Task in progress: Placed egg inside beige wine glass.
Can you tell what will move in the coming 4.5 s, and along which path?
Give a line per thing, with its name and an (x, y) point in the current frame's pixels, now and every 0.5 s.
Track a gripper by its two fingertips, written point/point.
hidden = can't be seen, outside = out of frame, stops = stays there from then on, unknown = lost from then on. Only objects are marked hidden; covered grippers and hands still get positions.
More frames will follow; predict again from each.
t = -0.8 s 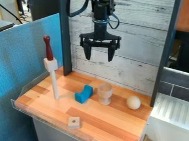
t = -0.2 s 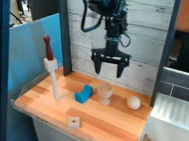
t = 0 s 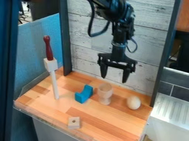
beige wooden egg: (133, 103) (134, 103) (136, 103) (134, 104) (131, 104) (128, 105) (123, 96) (119, 86) (114, 79) (108, 79)
black robot gripper: (104, 78)/(124, 82) (113, 88)/(132, 93) (119, 94)/(138, 99) (121, 98)/(139, 103) (121, 100)/(138, 105) (120, 102)/(136, 107) (116, 94)/(132, 99) (111, 85)/(127, 88) (105, 79)/(122, 81) (101, 79)/(117, 81)

